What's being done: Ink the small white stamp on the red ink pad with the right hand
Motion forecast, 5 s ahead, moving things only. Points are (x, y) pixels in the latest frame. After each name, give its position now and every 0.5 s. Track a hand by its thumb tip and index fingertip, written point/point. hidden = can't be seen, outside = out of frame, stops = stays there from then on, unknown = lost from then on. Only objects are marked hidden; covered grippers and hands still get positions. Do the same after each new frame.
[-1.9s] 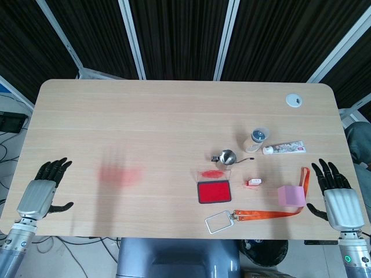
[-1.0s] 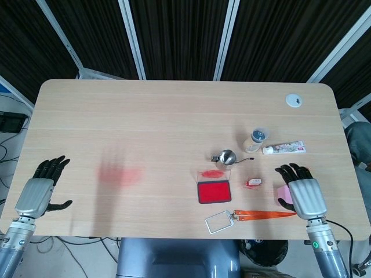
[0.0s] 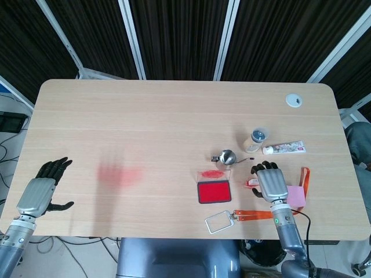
small white stamp: (253, 182) (253, 182) (253, 182) (253, 182) (253, 182) (252, 183) (252, 187) (244, 192) (229, 193) (220, 192) (220, 191)
right robot hand: (253, 189)/(252, 173) (254, 188)/(254, 175) (254, 186)/(254, 177) (255, 185)/(255, 178) (255, 185)/(254, 178) (254, 186)/(254, 179) (253, 190)/(252, 183) (244, 194)/(243, 188) (229, 196)/(228, 189) (220, 196)/(219, 188) (220, 194)/(219, 187)

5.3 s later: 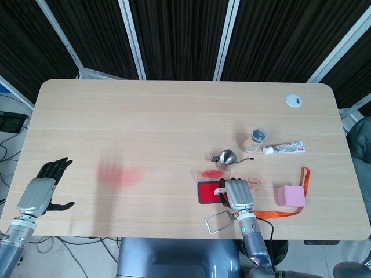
small white stamp: (221, 191) (221, 192) (221, 191) (219, 191) (219, 191) (219, 192) (226, 188) (242, 185) (249, 186) stops
right robot hand: (221, 193)/(220, 187) (221, 195)/(221, 189) (221, 193)/(220, 186) (219, 194)/(219, 187) (219, 194)/(219, 187) (219, 194)/(219, 187) (226, 191)/(226, 184) (243, 188)/(242, 181) (249, 189)/(249, 182) stops

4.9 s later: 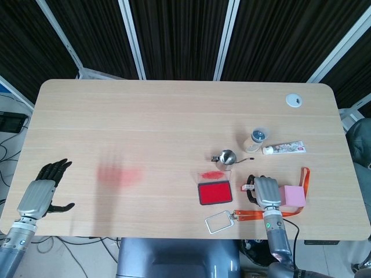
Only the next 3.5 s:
right robot hand: (248, 191)/(248, 184) (249, 191)/(249, 185) (249, 192)/(249, 185) (249, 193)/(249, 186) (249, 194)/(249, 185) (248, 197)/(248, 177) (247, 202)/(248, 169) (260, 196)/(258, 159)

